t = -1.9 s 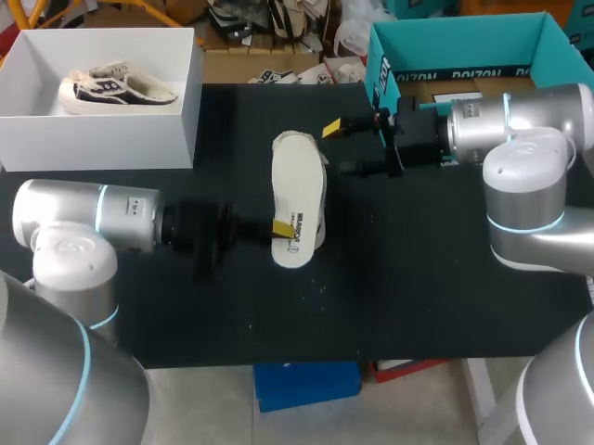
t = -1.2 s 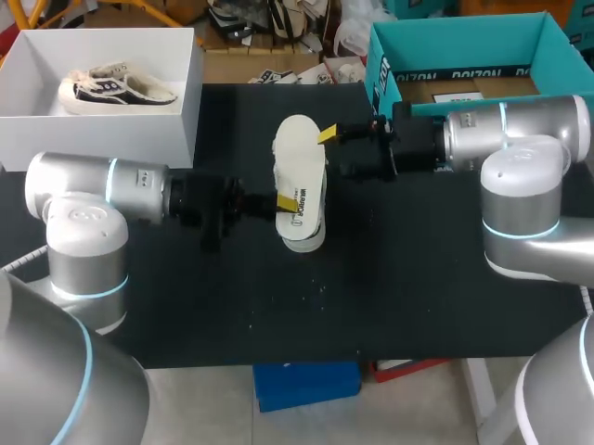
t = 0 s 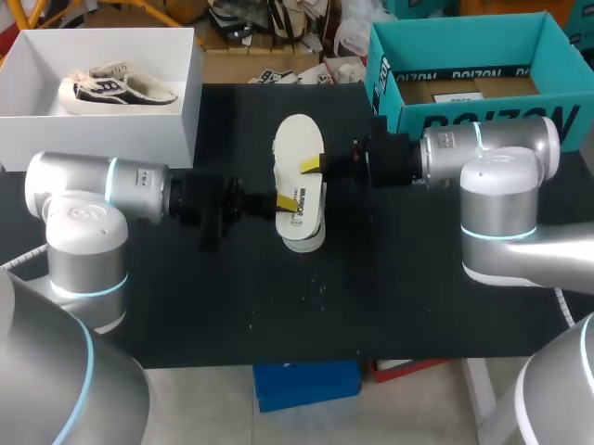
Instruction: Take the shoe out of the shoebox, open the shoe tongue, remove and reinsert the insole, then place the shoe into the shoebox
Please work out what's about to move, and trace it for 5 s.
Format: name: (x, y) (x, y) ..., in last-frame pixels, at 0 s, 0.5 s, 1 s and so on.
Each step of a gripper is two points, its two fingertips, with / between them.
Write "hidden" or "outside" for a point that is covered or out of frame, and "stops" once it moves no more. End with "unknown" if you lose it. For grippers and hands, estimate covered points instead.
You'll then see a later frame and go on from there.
robot's left gripper: (299, 204)/(299, 205) (286, 188)/(271, 206) (290, 170)/(253, 192) (312, 179)/(264, 198) (321, 181)/(267, 190) (321, 162)/(268, 167) (319, 128)/(269, 133) (317, 116)/(269, 121) (317, 106)/(270, 110) (323, 121)/(273, 126) (322, 158)/(269, 164)

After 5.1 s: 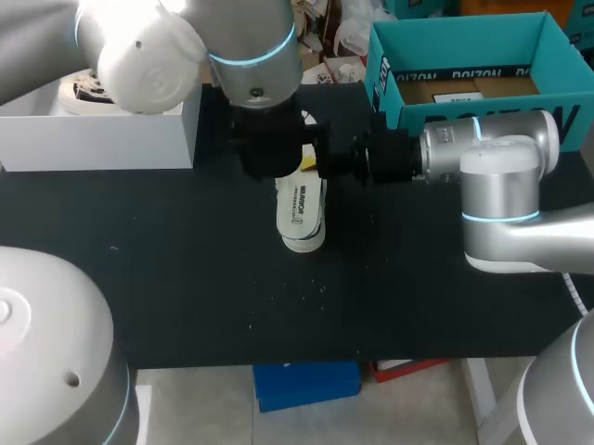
white insole: (299, 174) (299, 174) (299, 174) (299, 174) (299, 174) (299, 174) (299, 174) (299, 174) (299, 174) (295, 178) (280, 199)
robot's left gripper: (323, 166)/(270, 172) (321, 179)/(269, 193) (308, 182)/(262, 201) (292, 180)/(260, 209) (280, 174)/(264, 202) (271, 180)/(270, 208) (265, 174)/(267, 199) (281, 165)/(282, 178) (297, 163)/(296, 169) (302, 162)/(302, 164) (284, 190)/(284, 192)
robot's right gripper: (300, 167)/(301, 168) (300, 167)/(301, 168) (300, 167)/(301, 168) (300, 167)/(301, 168) (300, 167)/(301, 168) (300, 167)/(301, 168) (300, 167)/(301, 168) (300, 167)/(301, 168) (300, 167)/(301, 168) (301, 167)/(302, 168) (323, 166)/(336, 187)

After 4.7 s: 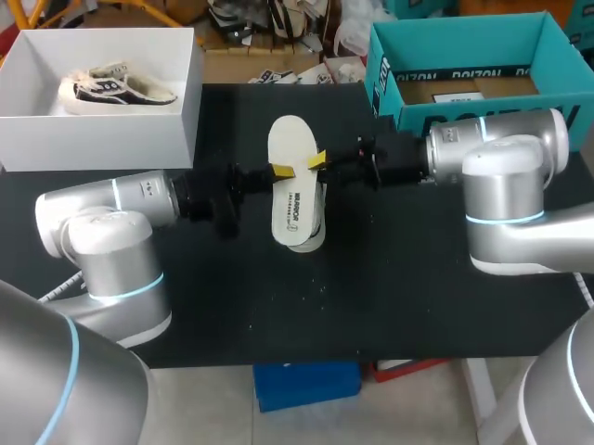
white insole: (292, 180) (272, 212) (259, 235) (258, 240) (257, 244) (255, 251) (255, 251) (257, 248) (261, 248) (263, 248) (264, 244)
robot's left gripper: (296, 167)/(296, 169) (275, 204)/(274, 206) (263, 224)/(262, 226) (263, 229)/(262, 231) (261, 230)/(260, 232) (261, 239)/(260, 241) (261, 238)/(260, 240) (264, 235)/(263, 237) stops
robot's right gripper: (307, 166)/(310, 174) (331, 167)/(353, 193) (337, 166)/(363, 193) (337, 166)/(363, 193) (337, 166)/(364, 193) (344, 175)/(376, 198) (348, 185)/(382, 199) (347, 202)/(385, 194) (364, 225)/(407, 209) (364, 227)/(411, 211) (363, 227)/(412, 212)

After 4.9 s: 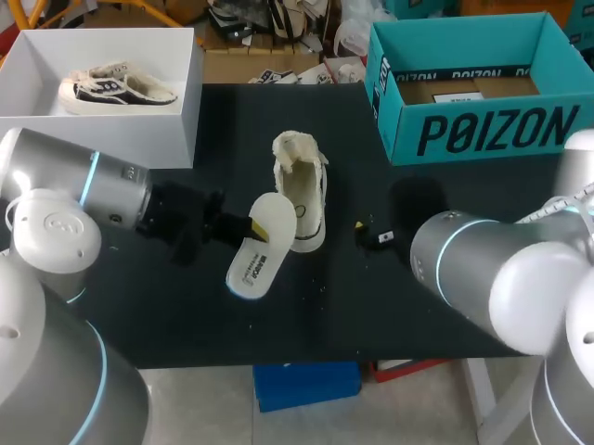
white insole: (263, 246) (270, 235) (277, 225) (286, 220) (294, 215) (302, 212) (302, 214) (304, 213) (304, 206) (304, 199) (304, 197)
robot's left gripper: (270, 234)/(269, 236) (271, 222)/(270, 224) (284, 216)/(282, 218) (291, 217)/(289, 219) (299, 207)/(297, 210) (306, 198)/(304, 200) (316, 189)/(305, 202) (315, 206)/(297, 224) (309, 215)/(306, 217) (311, 205)/(308, 207) (310, 195)/(308, 198)

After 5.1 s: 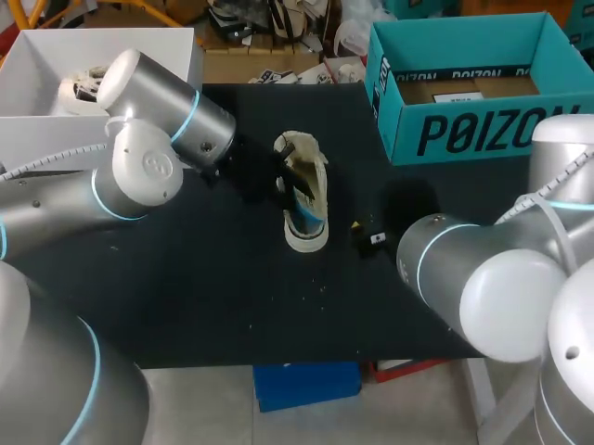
robot's left gripper: (315, 192)/(309, 199) (306, 199)/(294, 212) (301, 208)/(300, 208) (311, 197)/(299, 208) (294, 199)/(293, 200) (304, 214)/(304, 214) (323, 207)/(323, 207) (287, 147)/(287, 147) (271, 121)/(271, 121) (300, 134)/(300, 134) (289, 111)/(289, 111)

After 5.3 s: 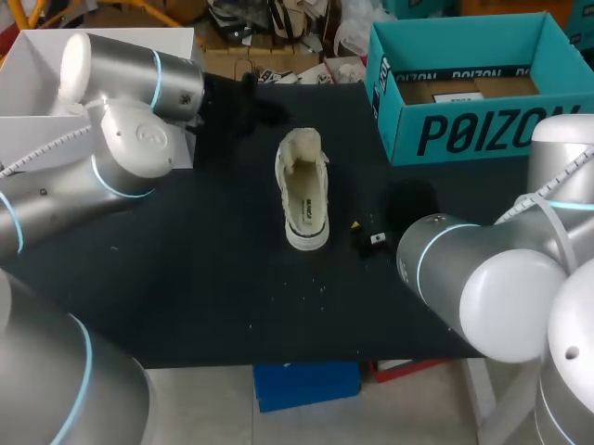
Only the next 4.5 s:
robot's left gripper: (292, 110)/(292, 110) (308, 124)/(308, 124) (308, 136)/(308, 136) (310, 153)/(310, 153) (306, 138)/(306, 138) (313, 171)/(313, 171) (324, 149)/(324, 149) (299, 152)/(299, 152) (303, 166)/(303, 166) (305, 161)/(305, 161)

